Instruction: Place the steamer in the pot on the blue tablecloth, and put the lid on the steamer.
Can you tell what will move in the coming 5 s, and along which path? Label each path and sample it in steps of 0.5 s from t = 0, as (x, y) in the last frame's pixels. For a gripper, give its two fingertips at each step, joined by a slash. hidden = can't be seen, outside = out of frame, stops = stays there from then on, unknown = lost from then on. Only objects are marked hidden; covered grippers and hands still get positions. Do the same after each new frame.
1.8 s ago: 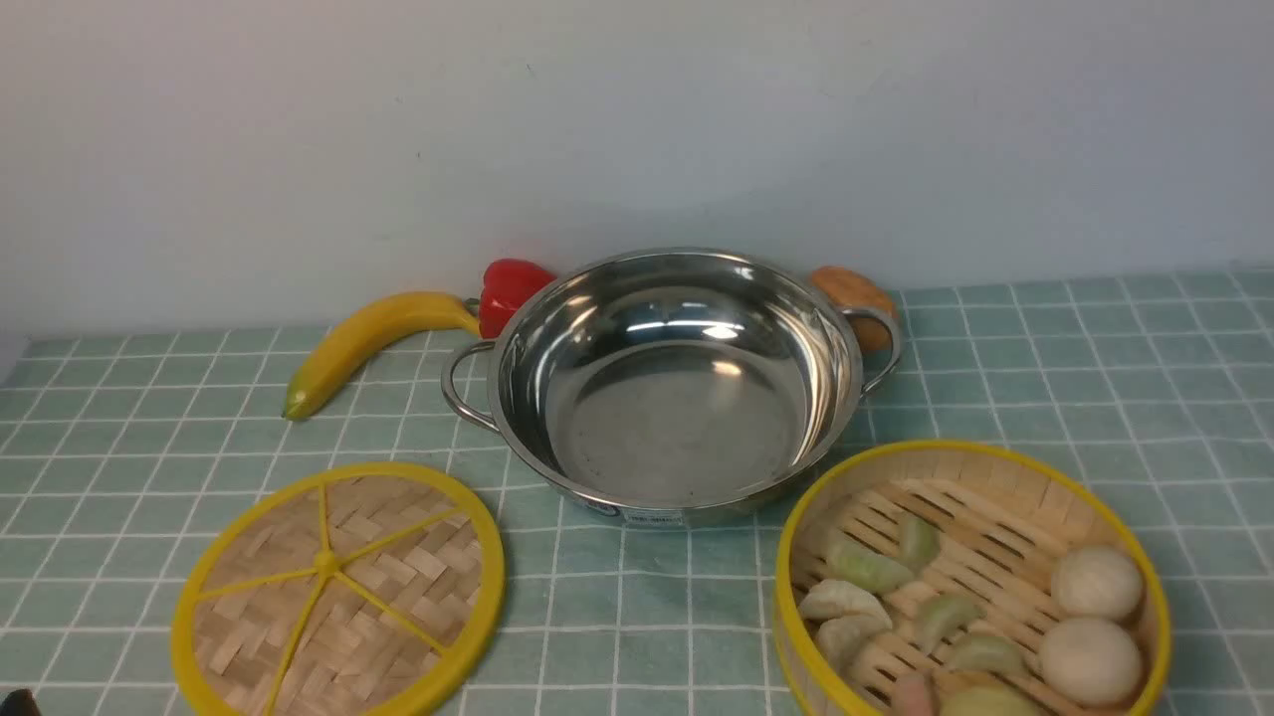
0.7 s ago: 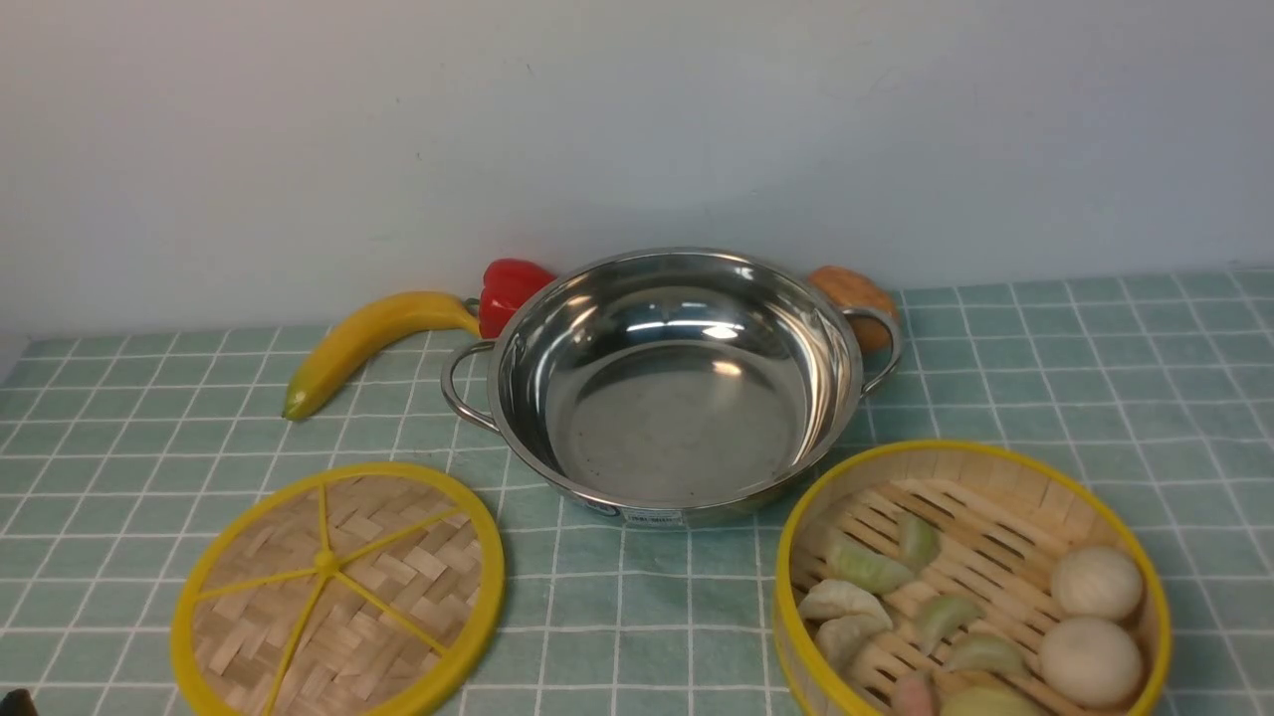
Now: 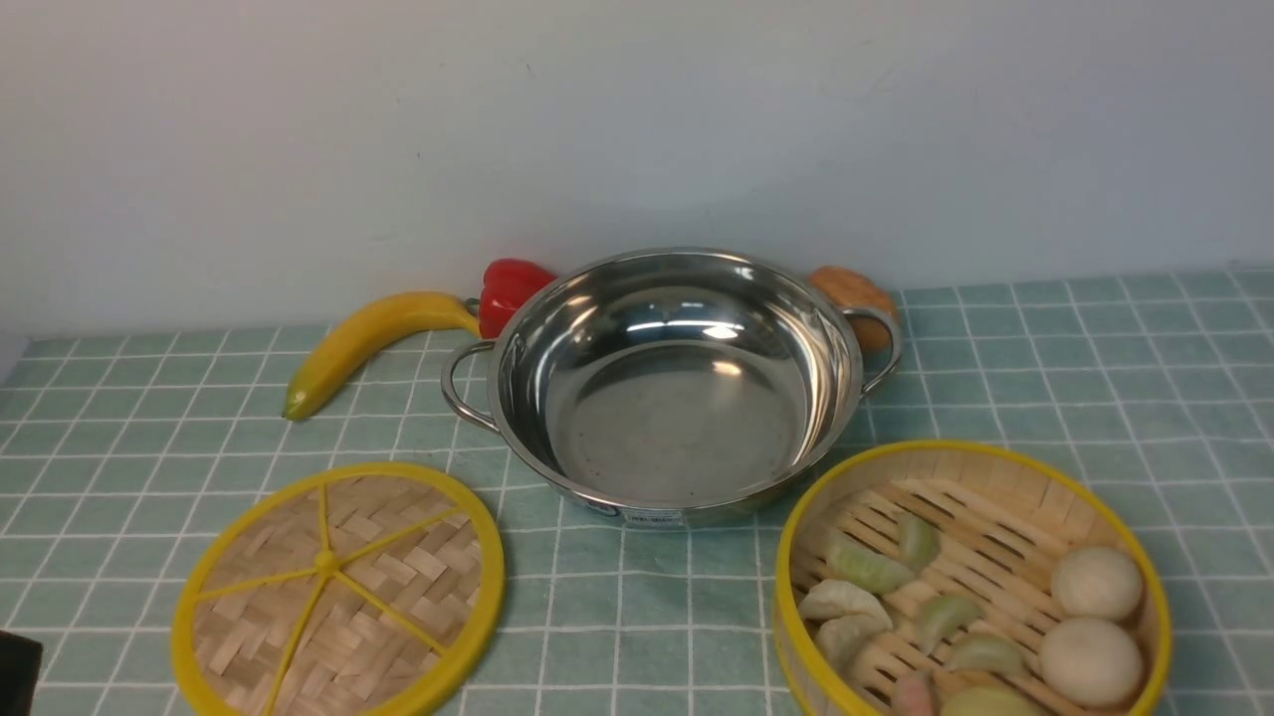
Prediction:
yellow-rimmed bamboo steamer with dumplings: (971, 595) (971, 595) (971, 595) (971, 595) (971, 595) (971, 595) (971, 590) (1007, 586) (1052, 582) (1071, 603) (1056, 582)
yellow-rimmed woven bamboo lid: (338, 593) (338, 593) (338, 593) (338, 593) (338, 593) (338, 593) (338, 593) (352, 597) (369, 602) stops
robot's left gripper: outside/(16, 651) outside outside (130, 631)/(183, 626) (205, 693)/(251, 690) (213, 680)/(259, 676) (214, 679)/(259, 675) stops
robot's right gripper: outside outside outside (1247, 403)/outside (1107, 478)/(1141, 477) (1090, 511)/(1124, 511) (1080, 536)/(1110, 537) (1117, 544)/(1133, 544) (1223, 559)/(1239, 558) (1232, 581)/(1248, 580) (1220, 575)/(1237, 574)

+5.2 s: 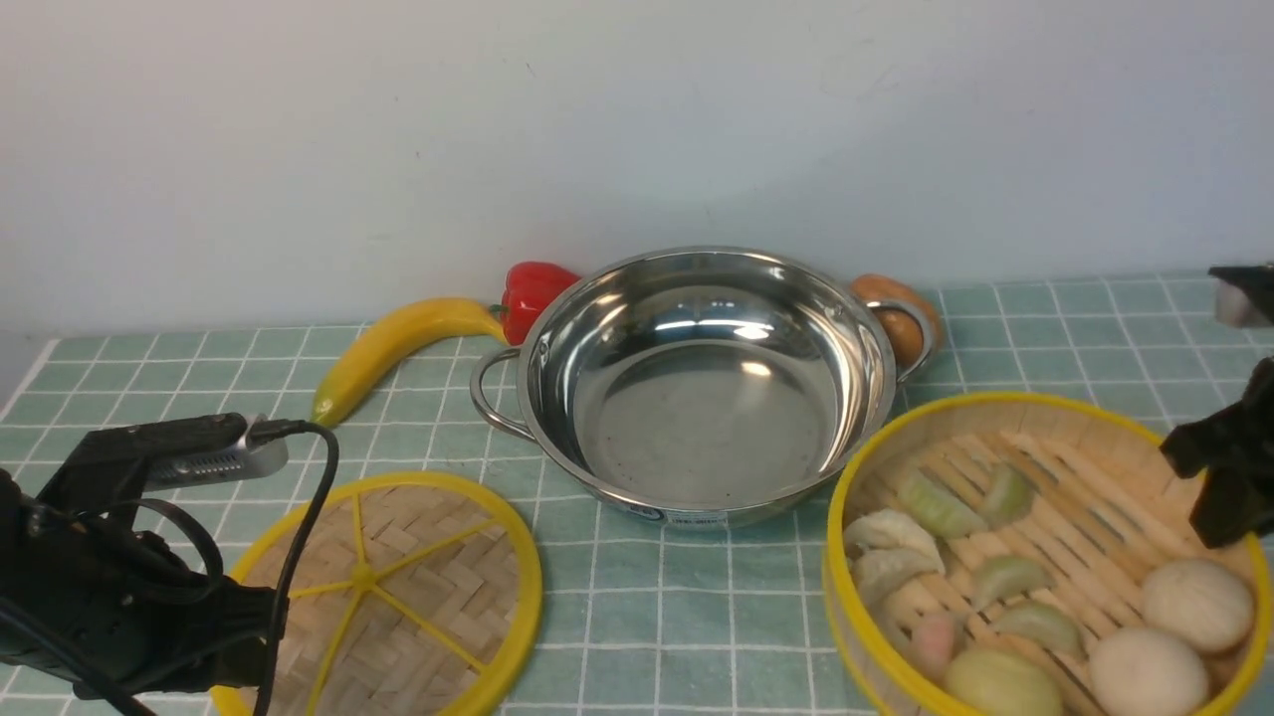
yellow-rimmed bamboo steamer with dumplings: (1047, 569) (1011, 372) (729, 239) (700, 328) (704, 366) stops
robot's left gripper: (214, 669)/(260, 665) (214, 669)/(260, 664) (214, 668)/(260, 664) (214, 668)/(260, 664) (214, 668)/(260, 664) (214, 661)/(260, 657) (214, 647)/(259, 643) (241, 593)/(284, 588) (360, 554)/(397, 556) (329, 559)/(368, 562) (333, 558)/(372, 561)
robot's right gripper: (1212, 541)/(1229, 541) (1199, 338)/(1216, 339) (881, 195)/(895, 195) (826, 279)/(839, 278) (824, 327)/(836, 326) (812, 324)/(835, 322) (795, 318)/(833, 317) (839, 235)/(880, 230) outside outside outside

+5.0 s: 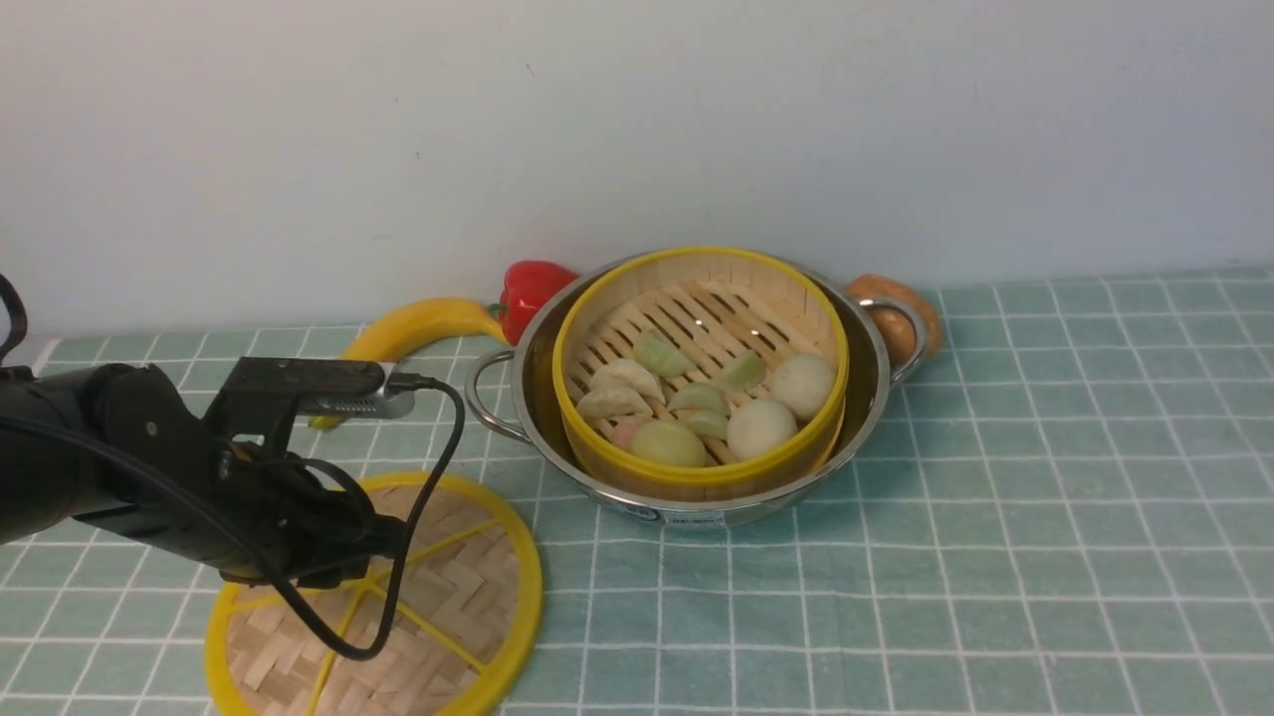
yellow-rimmed woven bamboo lid: (372, 603) (368, 603) (267, 543) (491, 381) (609, 325) (654, 339) (695, 352) stops
robot's left gripper: (333, 558)/(372, 561) (345, 584)/(381, 586) (260, 506)/(282, 509) (411, 245)/(434, 251) (650, 274)/(668, 283) (679, 286)/(697, 295) (689, 313)/(706, 322) (695, 315)/(712, 324) (696, 320)/(713, 329) (677, 288)/(733, 321) (567, 24)/(644, 66)

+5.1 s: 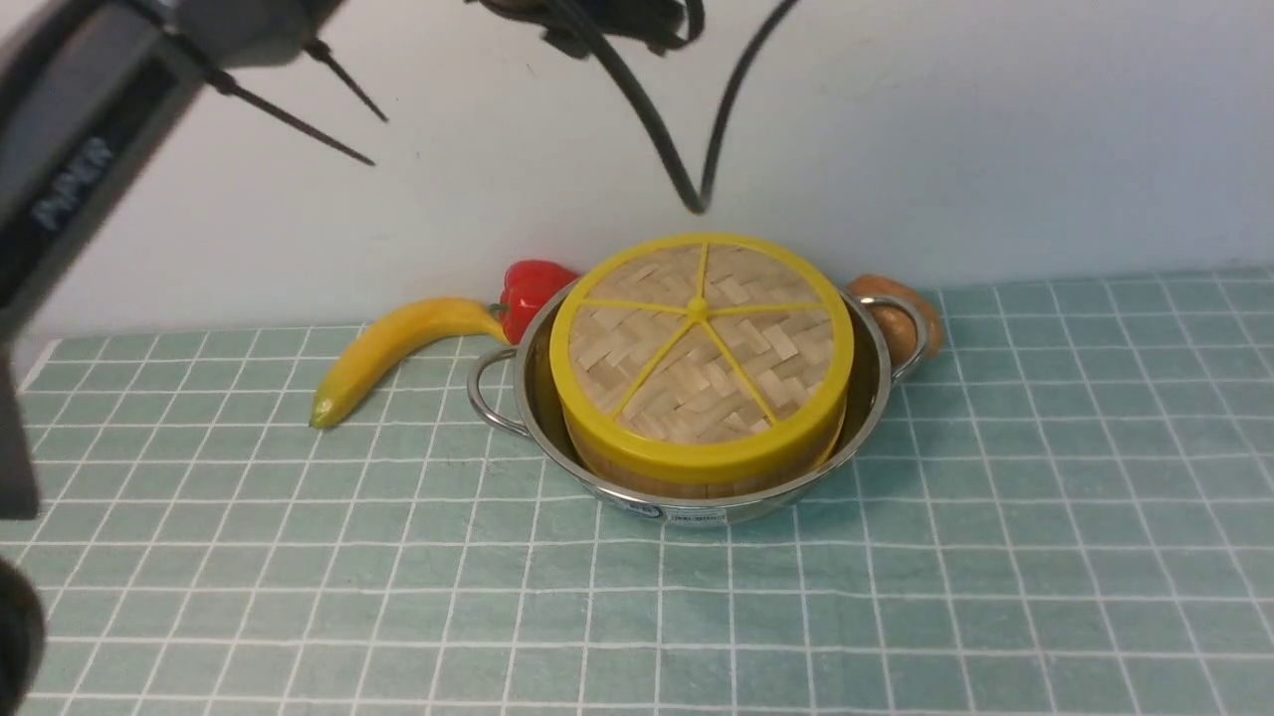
robot's left gripper: outside/(587, 24) outside (397, 13)/(397, 13) (236, 440)/(236, 440) (183, 496)/(186, 498) outside outside outside/(2, 713) outside/(6, 713) stops

